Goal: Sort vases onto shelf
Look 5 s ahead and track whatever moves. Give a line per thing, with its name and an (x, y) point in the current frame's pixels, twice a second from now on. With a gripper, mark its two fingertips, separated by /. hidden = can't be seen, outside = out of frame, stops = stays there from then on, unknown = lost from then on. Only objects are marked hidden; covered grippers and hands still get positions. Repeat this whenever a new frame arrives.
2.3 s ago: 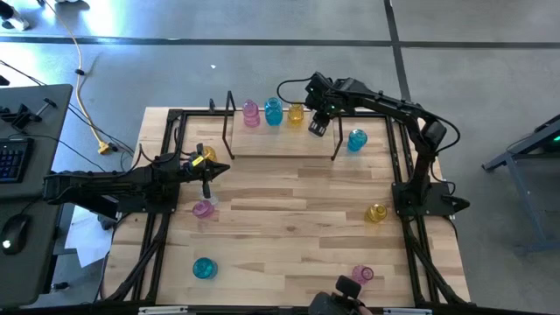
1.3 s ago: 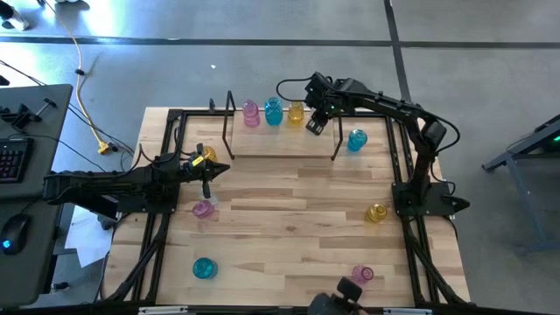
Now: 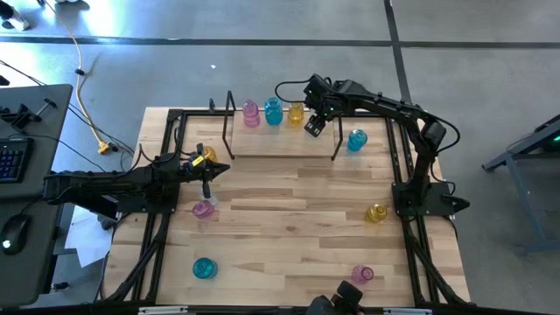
robot's right gripper: (314, 124)/(321, 116) (314, 125)/(316, 122) (312, 128)/(314, 126) (309, 124)/(313, 118) (308, 118)/(311, 112) (297, 133)/(297, 132) (298, 138)/(298, 138) (303, 134)/(303, 134) (303, 133)/(303, 133) (303, 128)/(303, 128) (307, 129)/(307, 129)

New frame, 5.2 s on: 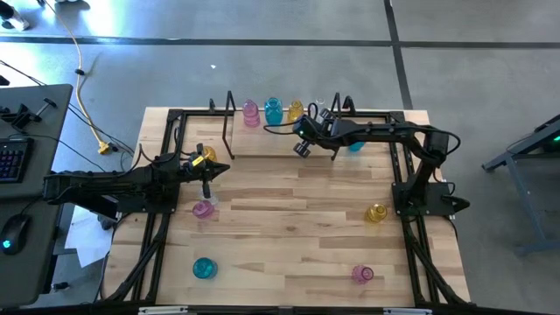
robot's right gripper: (307, 129)/(307, 129) (308, 126)/(308, 126) (308, 124)/(308, 124) (311, 127)/(311, 127) (314, 126)/(314, 126) (310, 130)/(310, 130) (308, 159)/(308, 159) (305, 180)/(305, 180) (282, 190)/(282, 190) (270, 200)/(270, 200) (270, 202)/(270, 202)

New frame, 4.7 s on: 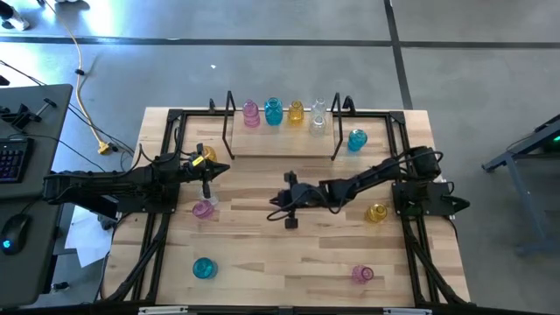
robot's right gripper: (270, 202)/(270, 202) (270, 202)/(270, 202) (270, 202)/(270, 202) (267, 203)/(267, 203) (275, 215)/(275, 215) (279, 223)/(279, 223) (280, 224)/(280, 224) (280, 224)/(280, 224) (268, 213)/(268, 213) stops

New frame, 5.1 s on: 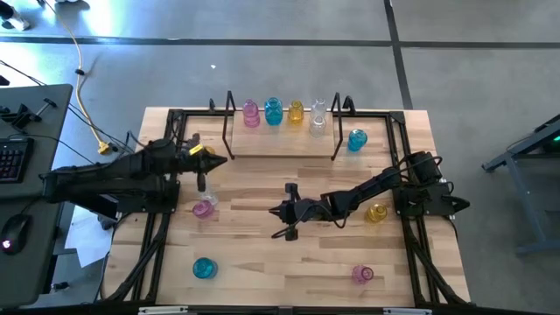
yellow glass vase: (207, 156) hidden (207, 156) (208, 157) (212, 162) (218, 169) (234, 185) (268, 195) (277, 186) stops
robot's left gripper: (228, 160)/(228, 160) (218, 161)/(218, 164) (208, 158)/(210, 163) (204, 152)/(207, 158) (204, 156)/(205, 160) (200, 154)/(200, 156) (227, 177)/(227, 179) (263, 189)/(263, 191) (269, 183)/(268, 188) (270, 181)/(270, 188) (260, 188)/(260, 191)
robot's right gripper: (269, 211)/(269, 211) (270, 211)/(270, 211) (270, 211)/(270, 211) (270, 211)/(270, 211) (271, 211)/(271, 211) (275, 214)/(275, 214) (290, 224)/(290, 224) (287, 224)/(287, 224) (287, 224)/(287, 224) (290, 220)/(290, 220) (286, 197)/(286, 196)

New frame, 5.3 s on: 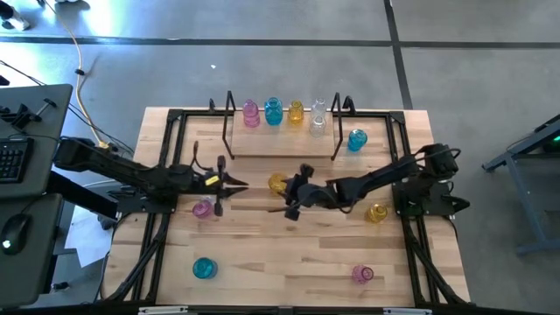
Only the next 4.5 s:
yellow glass vase: (278, 184) (277, 183) (277, 182) (283, 160) (290, 139) (296, 121) stops
robot's right gripper: (278, 192)/(281, 183) (274, 185)/(282, 169) (272, 183)/(276, 175) (274, 166)/(279, 158) (287, 128)/(294, 123) (291, 123)/(298, 118) (291, 123)/(298, 118) (291, 124)/(299, 118) (289, 124)/(300, 116) (286, 124)/(297, 114)

